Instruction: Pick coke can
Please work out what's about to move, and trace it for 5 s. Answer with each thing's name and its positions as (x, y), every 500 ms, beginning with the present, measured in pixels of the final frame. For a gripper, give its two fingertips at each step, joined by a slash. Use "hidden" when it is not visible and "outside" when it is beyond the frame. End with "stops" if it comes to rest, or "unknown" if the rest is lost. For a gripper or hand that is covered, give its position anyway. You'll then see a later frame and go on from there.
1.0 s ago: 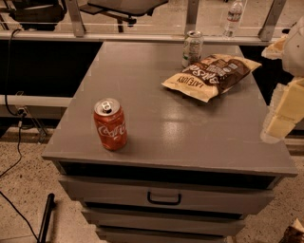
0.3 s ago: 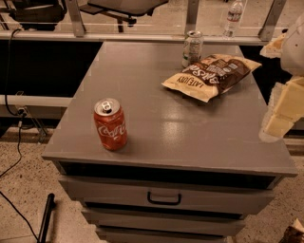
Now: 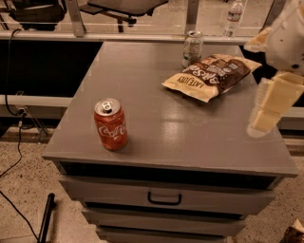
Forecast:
robot gripper: (254, 134)/(245, 47) (207, 121)/(187, 34) (187, 115)/(161, 28) (182, 118)/(156, 32) (171, 122)/(147, 40) (151, 127)/(129, 46) (135, 131)/(112, 58) (121, 137)/(95, 71) (114, 144)/(88, 83) (114, 151)/(88, 90) (115, 155)/(89, 95)

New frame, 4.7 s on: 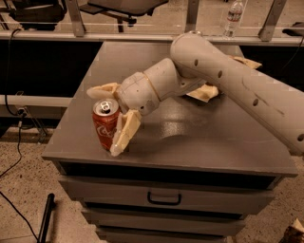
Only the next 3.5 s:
red Coca-Cola can: (109, 125) (109, 125) (109, 125) (109, 125) (106, 123) (101, 117) (94, 110) (89, 104)
robot gripper: (114, 153)/(87, 92) (116, 156)/(90, 96) (121, 157)/(97, 97) (115, 152)/(98, 103) (108, 146)/(98, 108) (102, 141)/(96, 108) (95, 135)/(89, 102) (91, 131)/(85, 97)

